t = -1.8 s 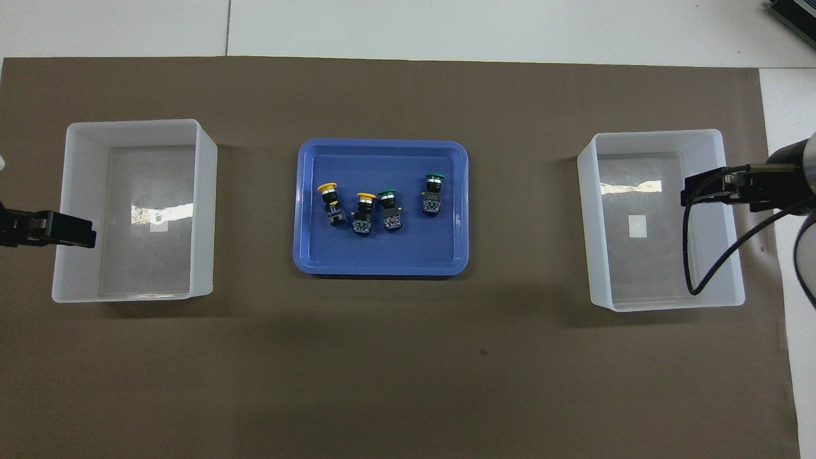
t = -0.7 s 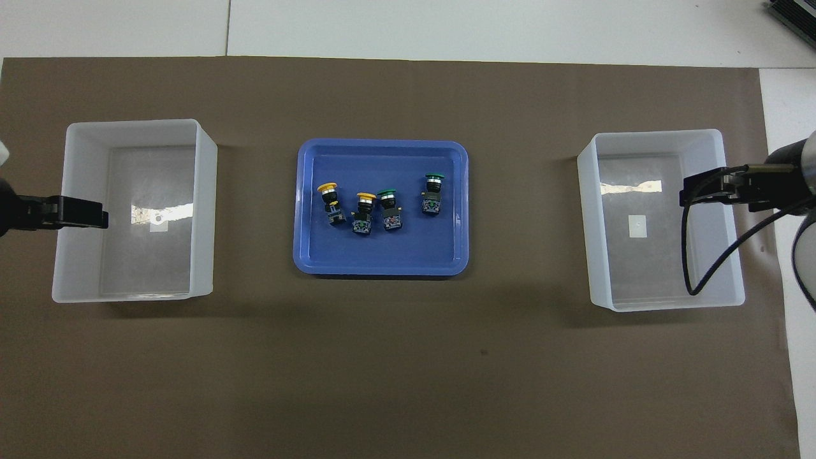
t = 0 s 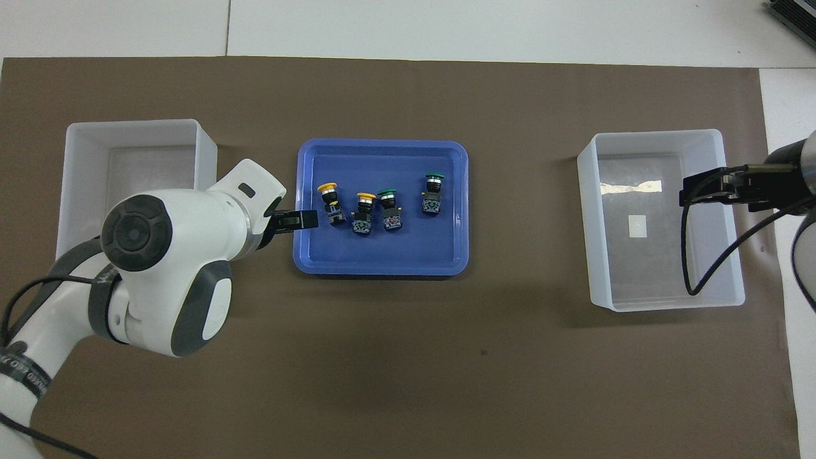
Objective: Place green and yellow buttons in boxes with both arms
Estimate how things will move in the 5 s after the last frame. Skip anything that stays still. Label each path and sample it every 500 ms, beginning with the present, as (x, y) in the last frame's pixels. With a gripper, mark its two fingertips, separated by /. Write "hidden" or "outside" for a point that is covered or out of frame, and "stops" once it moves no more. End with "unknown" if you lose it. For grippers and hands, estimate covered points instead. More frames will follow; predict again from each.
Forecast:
yellow push button: (331, 204) (331, 204) (331, 204) (331, 203) (318, 191) (278, 167) (197, 169) (180, 185) (167, 200) (177, 201) (180, 201)
robot's left gripper: (306, 217)/(258, 222) (356, 203)/(316, 213) (353, 195)/(315, 208) (340, 196)/(326, 202) (335, 186)/(321, 192) (285, 160)/(269, 168) (197, 162)/(181, 168) (155, 184)/(138, 187) (179, 196)/(164, 199) (184, 191)/(162, 194) (168, 170)/(139, 174)
robot's right gripper: (750, 203)/(685, 199) (750, 203)/(685, 199) (750, 203)/(684, 199) (750, 203)/(684, 199) (751, 202)/(685, 197) (714, 193)/(649, 188) (642, 173)/(583, 165) (553, 171)/(501, 163) (483, 179)/(436, 172) (455, 186)/(410, 181) (455, 195)/(416, 189)

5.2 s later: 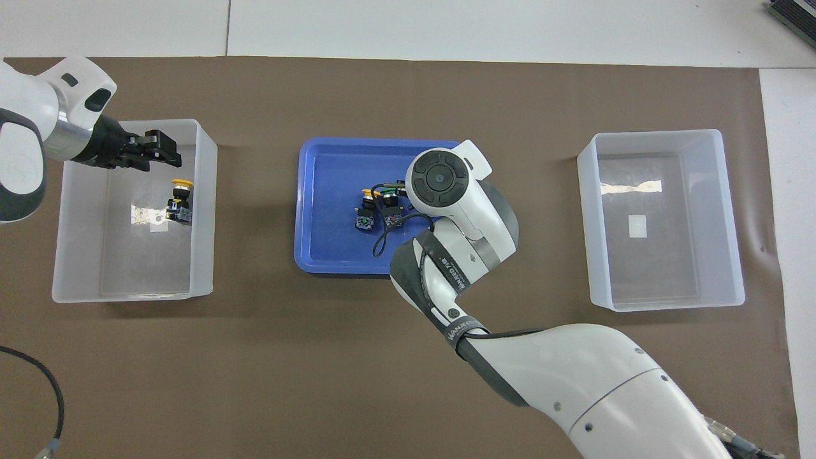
yellow push button: (366, 210) (366, 210) (366, 210) (366, 210) (366, 210) (366, 210) (366, 210) (364, 209) (347, 198) (290, 167) (181, 156)
green push button: hidden hidden hidden (607, 167) (652, 180) (653, 207) (658, 202) (659, 201) (659, 201) hidden (659, 201)
robot's left gripper: (178, 159)/(148, 164) (276, 148)/(248, 158) (322, 163)/(296, 172) (373, 195)/(347, 200) (374, 218)/(347, 218) (375, 218)/(349, 218) (375, 213)/(352, 213) (372, 212)/(353, 212) (355, 205)/(337, 206) (305, 167)/(286, 171) (182, 156)/(161, 164)
robot's right gripper: (446, 196)/(423, 193) (451, 190)/(431, 187) (536, 162)/(513, 157) (626, 169)/(603, 166) (661, 184)/(639, 182) (662, 212)/(642, 211) (665, 203)/(645, 202) (680, 195)/(643, 192) (665, 161)/(614, 157) (567, 158)/(516, 157) (474, 174)/(428, 174)

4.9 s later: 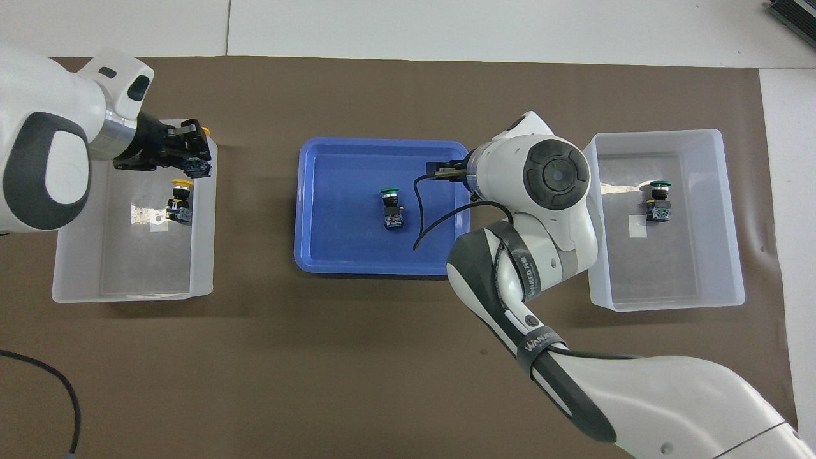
yellow push button: (198, 152) (124, 172) (118, 190) (137, 201) stops
green push button: (390, 210) (390, 210) (390, 210) (422, 193) (515, 180) (616, 188) (642, 203) (633, 213) stops
robot's left gripper: (205, 153)/(185, 161) (119, 172)/(99, 178) (125, 192)/(106, 198) (144, 204)/(126, 210) (151, 198)/(122, 206) (106, 187)/(69, 192) (37, 222)/outside (60, 252)/(4, 250) (125, 258)/(74, 257) (145, 261)/(93, 264) (146, 258)/(77, 262)
robot's right gripper: (488, 170)/(441, 170) (425, 203)/(381, 205) (414, 214)/(378, 217) (425, 201)/(406, 201) (522, 191)/(501, 188) (648, 189)/(627, 188) (653, 210)/(633, 210) (649, 218)/(628, 219) (663, 213)/(621, 214) (701, 193)/(647, 188) (760, 192)/(695, 186)

